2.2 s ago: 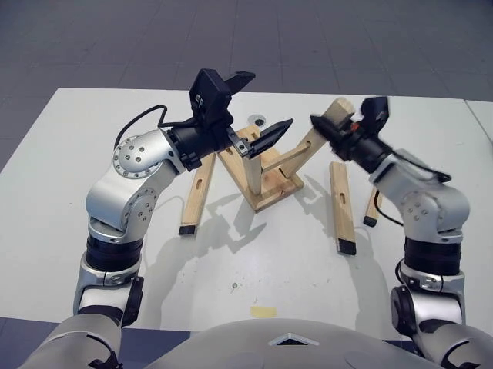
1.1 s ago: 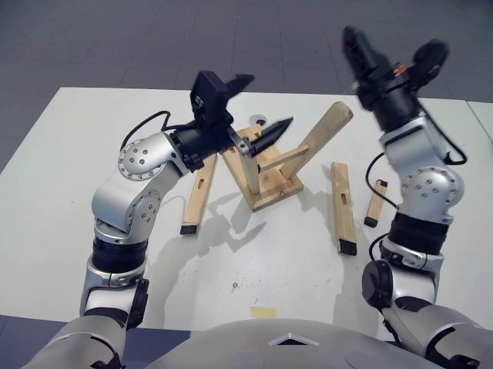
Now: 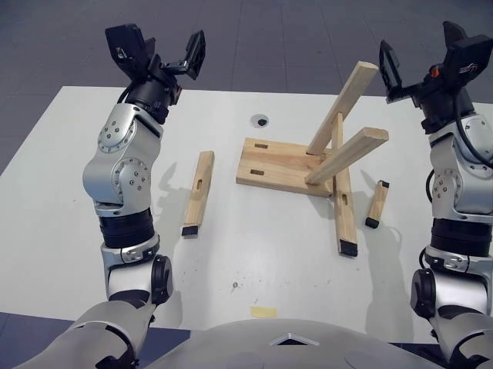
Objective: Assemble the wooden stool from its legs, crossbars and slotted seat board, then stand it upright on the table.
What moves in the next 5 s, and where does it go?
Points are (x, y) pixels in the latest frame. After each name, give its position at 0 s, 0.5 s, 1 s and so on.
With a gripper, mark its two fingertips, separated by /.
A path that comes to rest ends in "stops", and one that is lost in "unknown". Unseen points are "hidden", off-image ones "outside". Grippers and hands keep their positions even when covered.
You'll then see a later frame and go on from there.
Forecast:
slotted wooden seat board: (287, 167) (286, 167) (301, 165) (302, 164) (297, 167) (288, 172) (283, 175) stops
wooden stool leg: (340, 110) (339, 109) (327, 91) (326, 90) (303, 95) (267, 104) (247, 108) stops
wooden stool leg: (347, 157) (347, 157) (373, 128) (376, 124) (358, 116) (327, 107) (308, 101) stops
short wooden crossbar: (337, 133) (336, 133) (347, 113) (347, 111) (327, 110) (295, 111) (277, 111) stops
short wooden crossbar: (377, 204) (377, 204) (377, 204) (377, 204) (377, 204) (377, 204) (377, 204) (377, 204) (377, 204) (376, 203) (375, 174)
left gripper: (153, 38)/(202, 30) (161, 42)/(209, 38) (169, 47)/(217, 45) (183, 57)/(229, 59) (190, 64)/(234, 67) (191, 68)/(235, 72) (190, 72)/(233, 76) (175, 80)/(220, 82) (164, 87)/(209, 88) (165, 93)/(210, 94) (177, 85)/(216, 83)
right gripper: (383, 41)/(445, 22) (342, 121)/(374, 95) (371, 81)/(431, 53) (315, 138)/(356, 121) (305, 168)/(340, 155) (326, 178)/(362, 168) (350, 169)/(386, 163) (353, 190)/(389, 189) (356, 207)/(391, 210) (363, 206)/(386, 208) (368, 184)/(385, 185)

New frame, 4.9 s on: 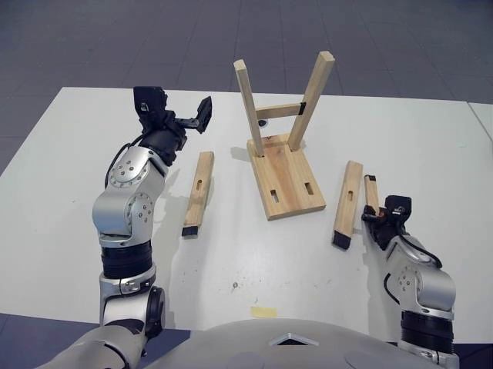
short wooden crossbar: (372, 198) (386, 75) (272, 88) (270, 99) (246, 89) (199, 109) (179, 166) (182, 169) (184, 170) stops
left gripper: (166, 95)/(210, 96) (218, 42)/(241, 32) (264, 54)/(304, 50) (262, 43)/(285, 39) (228, 32)/(245, 30) (167, 62)/(182, 60) (152, 138)/(162, 136) (158, 140)/(167, 139) (164, 142)/(172, 141) (169, 143)/(178, 142) (173, 143)/(183, 142)
right gripper: (366, 205)/(382, 208) (376, 98)/(398, 94) (273, 121)/(293, 107) (269, 124)/(287, 109) (267, 128)/(288, 110) (268, 139)/(304, 112) (272, 145)/(321, 112) (271, 146)/(320, 112) (271, 145)/(320, 111) (271, 143)/(320, 109) (270, 142)/(320, 107)

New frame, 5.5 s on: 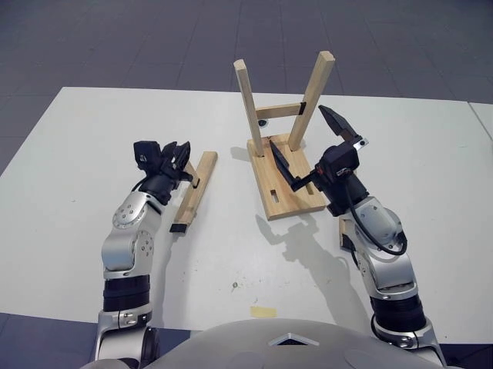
wooden stool leg: (194, 192) (194, 192) (194, 192) (194, 192) (194, 192) (193, 190) (201, 127) (211, 49) (276, 70) (307, 91) (336, 114)
short wooden crossbar: (189, 168) (188, 168) (187, 168) (187, 168) (187, 167) (185, 166) (184, 103) (182, 25) (242, 63) (274, 93) (302, 113)
left gripper: (176, 142)/(189, 142) (178, 121)/(204, 121) (171, 94)/(208, 93) (142, 82)/(180, 75) (167, 189)/(199, 195) (173, 197)/(194, 205) (177, 144)/(201, 155) (180, 75)/(210, 89) (229, 93)/(250, 115) (254, 111)/(270, 136) (221, 92)/(252, 123)
right gripper: (270, 140)/(319, 105) (266, 140)/(315, 106) (263, 141)/(312, 108) (263, 146)/(312, 115) (265, 153)/(315, 124) (266, 152)/(316, 124) (307, 100)/(342, 88) (357, 37)/(375, 44) (339, 22)/(356, 34) (330, 37)/(344, 45) (358, 75)/(368, 80)

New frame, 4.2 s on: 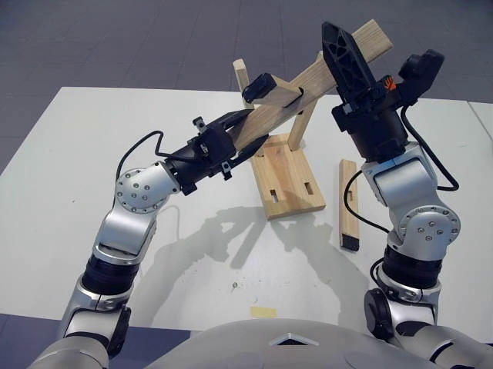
wooden stool leg: (307, 88) (307, 92) (355, 128) (366, 146) (353, 152) (340, 158) stops
wooden stool leg: (350, 204) (350, 204) (350, 204) (350, 204) (350, 204) (350, 204) (350, 204) (351, 204) (351, 204) (388, 141) (391, 38)
short wooden crossbar: (273, 90) (274, 95) (321, 125) (330, 145) (315, 157) (300, 168) (298, 169) stops
left gripper: (253, 109)/(269, 135) (255, 111)/(270, 137) (199, 80)/(239, 114) (182, 71)/(231, 109) (192, 78)/(237, 117) (201, 85)/(244, 125) (193, 90)/(238, 126) (185, 95)/(231, 127) (177, 101)/(225, 128) (161, 59)/(218, 76) (181, 0)/(237, 0)
right gripper: (325, 22)/(344, 34) (333, 47)/(344, 52) (374, 94)/(385, 98) (379, 117)/(391, 122) (360, 126)/(372, 131) (340, 135)/(354, 139) (340, 162)/(358, 164) (340, 190)/(362, 188) (340, 218)/(365, 213) (375, 157)/(401, 154) (373, 66)/(411, 55)

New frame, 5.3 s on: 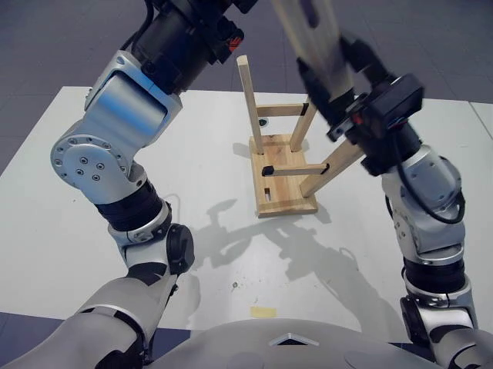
slotted wooden seat board: (281, 175) (281, 175) (281, 175) (281, 175) (275, 175) (269, 176) (263, 177) stops
wooden stool leg: (250, 105) (250, 105) (250, 105) (250, 105) (255, 103) (260, 100) (265, 98) stops
wooden stool leg: (313, 103) (313, 103) (313, 103) (313, 103) (317, 108) (320, 113) (324, 118) stops
short wooden crossbar: (281, 110) (281, 110) (281, 110) (281, 110) (284, 112) (288, 114) (291, 115) stops
wooden stool leg: (338, 161) (338, 161) (338, 161) (338, 161) (319, 166) (300, 170) (281, 175) stops
wooden stool leg: (312, 27) (281, 19) (249, 11) (218, 2) (211, 39) (203, 76) (196, 112) (204, 136) (207, 136) stops
short wooden crossbar: (295, 169) (295, 169) (295, 169) (295, 169) (278, 168) (262, 166) (245, 165) stops
left gripper: (250, 0)/(285, 0) outside outside outside outside outside (171, 69)/(195, 67) (183, 93)/(202, 91) (187, 95)/(205, 92) (185, 101)/(203, 99) (192, 101)/(210, 99)
right gripper: (298, 58)/(341, 35) (334, 39)/(382, 24) (370, 19)/(423, 12) (405, 0)/(464, 0) (359, 58)/(404, 47) (312, 116)/(344, 94) (266, 174)/(283, 141) (273, 164)/(286, 145) stops

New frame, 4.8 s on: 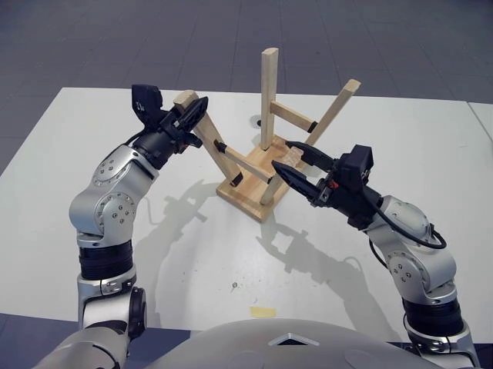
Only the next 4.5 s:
slotted wooden seat board: (263, 177) (263, 177) (261, 177) (263, 176) (265, 176) (265, 175) (265, 175) (260, 180) (255, 184) (253, 186)
wooden stool leg: (268, 98) (267, 98) (264, 99) (264, 98) (263, 97) (263, 97) (262, 97) (272, 103) (281, 110) (285, 114)
wooden stool leg: (327, 121) (324, 121) (321, 120) (322, 118) (323, 116) (322, 115) (321, 115) (320, 135) (319, 154) (316, 161)
short wooden crossbar: (293, 117) (292, 117) (290, 117) (289, 115) (289, 113) (289, 112) (290, 112) (292, 125) (294, 137) (294, 142)
wooden stool leg: (282, 177) (280, 177) (278, 176) (283, 174) (287, 172) (292, 173) (296, 173) (259, 181) (227, 187) (218, 186)
wooden stool leg: (208, 138) (211, 141) (213, 141) (215, 143) (217, 145) (220, 146) (223, 148) (210, 142) (200, 135) (202, 131)
short wooden crossbar: (246, 164) (244, 164) (244, 164) (248, 164) (251, 165) (255, 166) (258, 167) (233, 163) (213, 159) (211, 157)
left gripper: (190, 98)/(208, 97) (196, 104)/(214, 103) (199, 107)/(218, 106) (185, 78)/(210, 77) (171, 48)/(202, 48) (190, 55)/(228, 62) (210, 61)/(254, 76) (154, 72)/(202, 80) (131, 101)/(173, 111) (182, 157)/(209, 187)
right gripper: (271, 161)/(285, 142) (270, 161)/(283, 143) (267, 161)/(282, 142) (268, 150)/(294, 128) (269, 138)/(305, 115) (321, 84)/(348, 76) (374, 30)/(392, 38) (321, 139)/(340, 133) (276, 217)/(296, 199) (282, 190)/(301, 174)

